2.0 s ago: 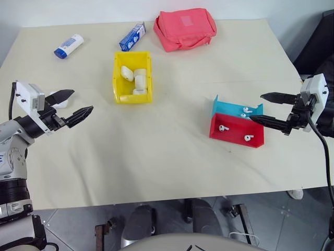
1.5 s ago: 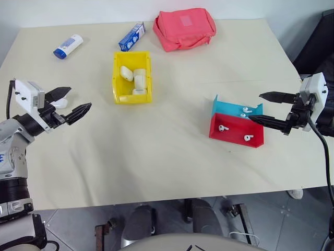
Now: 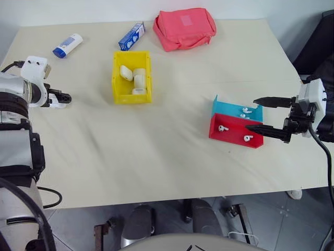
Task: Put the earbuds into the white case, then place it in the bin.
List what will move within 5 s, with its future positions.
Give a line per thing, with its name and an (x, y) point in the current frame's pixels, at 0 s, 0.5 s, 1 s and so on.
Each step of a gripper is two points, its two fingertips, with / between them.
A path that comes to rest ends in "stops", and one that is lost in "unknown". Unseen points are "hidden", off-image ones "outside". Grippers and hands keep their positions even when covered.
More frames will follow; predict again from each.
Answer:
white earbud charging case: (58, 100) (61, 98) (61, 97) (62, 97) (66, 98) (68, 104) (69, 127) (72, 127) (72, 129) (70, 128) (90, 115)
left gripper: (67, 97)/(72, 99) (68, 94)/(72, 96) (68, 96)/(74, 99) (69, 98)/(74, 102) (72, 99)/(77, 102) (72, 105)/(78, 111) (71, 128)/(79, 135) (73, 129)/(81, 136) (73, 127)/(83, 136) (70, 128)/(79, 136) (88, 111)/(100, 123)
right gripper: (253, 101)/(245, 126) (257, 101)/(247, 125) (258, 102)/(249, 126) (261, 99)/(252, 123) (262, 100)/(252, 123) (263, 102)/(253, 125) (263, 100)/(253, 123) (262, 99)/(251, 121) (261, 102)/(250, 124) (261, 102)/(250, 124) (262, 99)/(251, 122)

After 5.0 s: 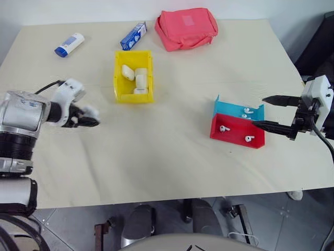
white earbud charging case: (90, 115) (152, 81) (196, 87) (221, 109) (213, 125) (217, 141) (218, 144) (217, 145) (216, 143) stops
white earbud: (249, 139) (252, 140) (254, 140) (254, 140) (256, 141) (256, 141) (256, 141) stops
white earbud: (248, 111) (251, 112) (253, 112) (253, 112) (255, 113) (255, 113) (255, 113) (255, 112) stops
red and blue tray: (238, 124) (240, 125) (242, 125) (242, 125) (245, 126) (245, 126) (245, 126) (244, 125) stops
left gripper: (88, 111)/(100, 123) (147, 75)/(162, 92) (192, 79)/(204, 100) (218, 100)/(227, 123) (210, 116)/(219, 140) (218, 128)/(222, 156) (218, 131)/(224, 159) (217, 133)/(223, 160) (216, 131)/(222, 158) stops
right gripper: (262, 99)/(251, 122) (264, 99)/(252, 122) (264, 110)/(250, 133) (270, 119)/(255, 141) (265, 129)/(252, 152) (260, 138)/(256, 153) (262, 139)/(259, 152) (263, 136)/(261, 149) (260, 133)/(258, 147) (258, 133)/(256, 146) (256, 134)/(255, 144)

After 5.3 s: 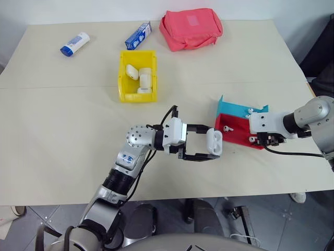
white earbud charging case: (214, 142) (214, 141) (214, 141) (210, 138) (209, 135) (209, 131) (209, 132) (211, 134) (210, 133) (209, 134) (212, 136)
white earbud: (253, 139) (253, 139) (253, 138) (240, 125) (223, 118) (213, 118) (211, 121) (212, 124) (211, 124) (210, 125) (214, 128)
left gripper: (214, 130)/(220, 156) (214, 129)/(220, 156) (214, 129)/(220, 155) (210, 127)/(216, 153) (209, 125)/(215, 150) (209, 121)/(215, 147) (208, 122)/(215, 147) (210, 124)/(217, 149) (209, 124)/(216, 148) (208, 125)/(216, 148) (211, 126)/(218, 151)
right gripper: (254, 134)/(254, 144) (253, 135)/(252, 142) (252, 135)/(251, 141) (239, 121)/(237, 128) (222, 113)/(219, 121) (212, 113)/(208, 121) (210, 116)/(206, 124) (212, 119)/(208, 126) (211, 118)/(207, 126) (209, 120)/(206, 128) (213, 122)/(211, 131)

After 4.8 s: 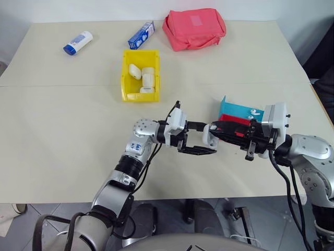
white earbud charging case: (211, 136) (211, 135) (210, 133) (209, 128) (206, 118) (204, 114) (202, 117) (203, 122) (203, 127) (204, 129) (204, 131)
white earbud: (212, 128) (215, 128) (214, 127) (212, 123) (210, 113) (207, 109) (206, 111) (206, 116) (206, 122) (207, 124) (207, 125)
left gripper: (210, 127)/(217, 151) (211, 124)/(218, 150) (210, 123)/(216, 148) (208, 118)/(214, 143) (206, 109)/(213, 133) (203, 105)/(211, 128) (202, 107)/(210, 131) (202, 113)/(211, 137) (202, 117)/(212, 141) (203, 119)/(212, 143) (203, 120)/(212, 145)
right gripper: (211, 123)/(209, 131) (214, 122)/(212, 131) (214, 119)/(211, 131) (215, 117)/(213, 133) (238, 123)/(233, 137) (285, 132)/(272, 144) (317, 132)/(294, 147) (301, 113)/(281, 129) (279, 102)/(270, 111) (260, 101)/(253, 109) (255, 102)/(248, 110)

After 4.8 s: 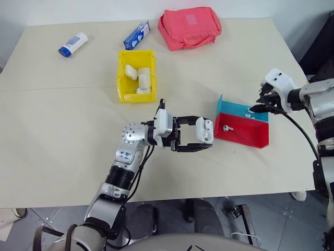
white earbud charging case: (205, 131) (204, 130) (204, 128) (204, 127) (206, 125) (210, 122) (210, 119) (210, 116) (210, 117) (208, 120) (205, 120)
white earbud: (208, 125) (207, 125) (207, 123) (207, 121) (209, 119) (213, 116) (212, 113) (213, 110) (213, 111) (211, 115) (208, 115)
white earbud: (252, 110) (250, 109) (250, 109) (248, 110) (234, 115) (214, 122) (211, 119) (212, 117) (212, 119) (209, 124) (207, 122)
left gripper: (204, 120)/(212, 145) (203, 120)/(211, 145) (203, 118)/(212, 143) (203, 117)/(212, 142) (205, 114)/(214, 139) (209, 111)/(217, 136) (209, 109)/(217, 134) (209, 107)/(216, 132) (208, 108)/(215, 133) (206, 112)/(214, 135) (203, 111)/(211, 134)
right gripper: (256, 101)/(249, 109) (254, 103)/(247, 111) (252, 106)/(247, 113) (248, 107)/(245, 112) (233, 112)/(231, 119) (214, 118)/(211, 128) (211, 111)/(207, 120) (212, 111)/(208, 120) (212, 115)/(208, 124) (209, 119)/(205, 128) (208, 119)/(204, 127)

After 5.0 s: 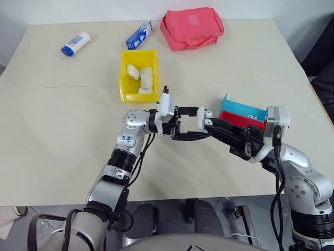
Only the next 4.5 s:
white earbud charging case: (205, 120) (203, 119) (199, 120) (198, 120) (200, 120) (202, 120) (205, 120) (206, 116) (198, 96) (191, 75)
left gripper: (203, 111)/(211, 134) (201, 110)/(209, 134) (198, 111)/(206, 134) (197, 112)/(205, 135) (199, 111)/(206, 135) (202, 110)/(207, 134) (205, 109)/(207, 133) (206, 105)/(207, 127) (197, 86)/(202, 106) (188, 67)/(197, 85)
right gripper: (208, 119)/(204, 127) (209, 119)/(205, 126) (205, 120)/(201, 127) (203, 120)/(200, 128) (211, 117)/(207, 125) (224, 112)/(219, 120) (212, 107)/(208, 113) (205, 104)/(202, 110) (225, 102)/(217, 116) (245, 101)/(233, 123)

